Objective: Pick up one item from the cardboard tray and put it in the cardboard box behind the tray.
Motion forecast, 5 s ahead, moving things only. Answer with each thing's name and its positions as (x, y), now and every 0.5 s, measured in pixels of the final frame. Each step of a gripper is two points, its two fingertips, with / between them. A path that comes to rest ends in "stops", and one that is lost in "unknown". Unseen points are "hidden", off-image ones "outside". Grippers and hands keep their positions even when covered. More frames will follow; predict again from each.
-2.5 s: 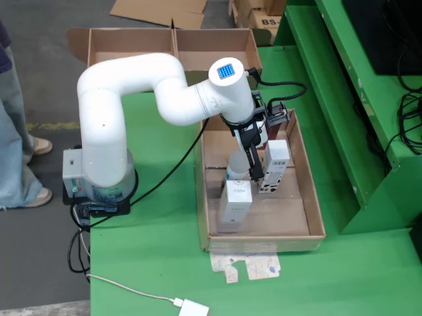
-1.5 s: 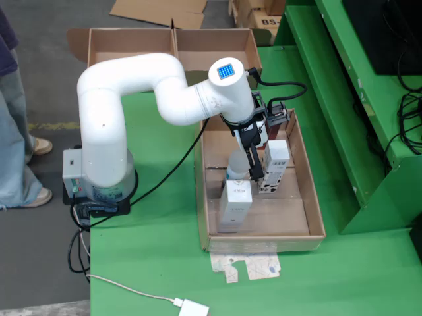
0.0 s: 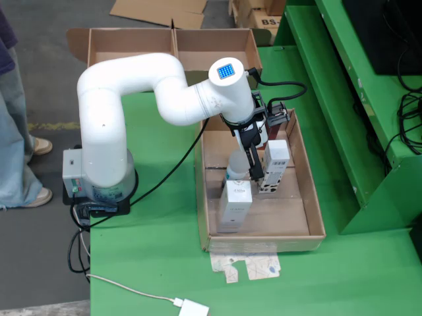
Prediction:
black two-finger gripper: (257, 178)/(254, 143) (258, 176)/(255, 141) (261, 173)/(258, 138) (271, 160)/(266, 125) (280, 155)/(274, 120) (287, 151)/(281, 117) (290, 152)/(283, 118) (289, 157)/(283, 123) (287, 163)/(281, 129) (285, 167)/(280, 132) (286, 169)/(280, 135)

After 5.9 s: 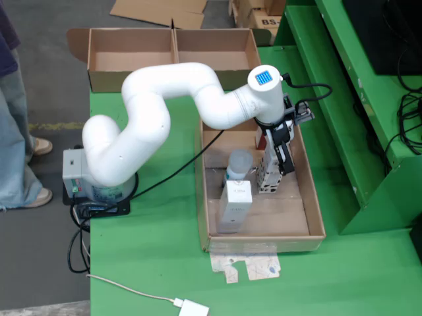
white carton with black cow spots: (273, 166) (273, 166) (273, 166) (273, 164) (273, 163) (273, 163) (273, 162) (272, 156) (282, 153) (340, 117) (353, 83)
black two-finger gripper: (288, 172)/(282, 138) (289, 170)/(283, 136) (288, 169)/(283, 138) (286, 166)/(282, 144) (284, 163)/(282, 148) (284, 163)/(282, 148) (284, 162)/(281, 147) (284, 157)/(281, 142) (296, 151)/(293, 136) (352, 109)/(345, 95) (362, 73)/(354, 61)

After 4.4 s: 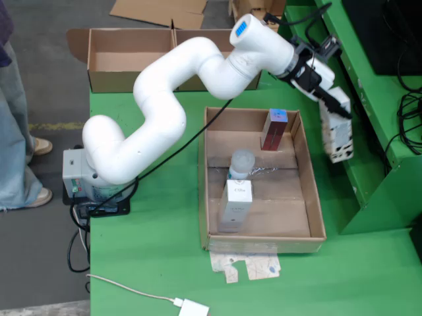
white carton with black cow spots: (336, 124) (354, 86) (342, 63) (295, 23) (249, 7) (220, 8) (220, 7) (221, 6) (220, 8) (217, 23) (213, 39)
black two-finger gripper: (349, 117)/(343, 103) (363, 76)/(355, 65) (351, 52)/(341, 42) (319, 17)/(307, 8) outside outside outside outside outside outside outside

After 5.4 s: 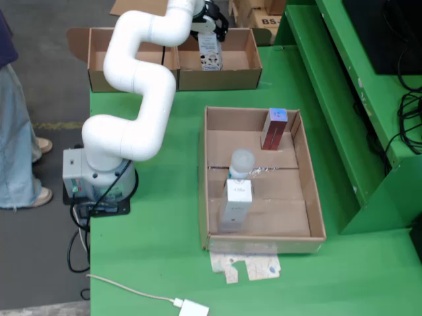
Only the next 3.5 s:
white carton with black cow spots: (210, 51) (210, 51) (210, 52) (206, 53) (201, 53) stops
black two-finger gripper: (220, 39)/(198, 38) (220, 40)/(198, 39) (220, 41)/(198, 39) (219, 43)/(191, 41) (224, 41)/(182, 40) stops

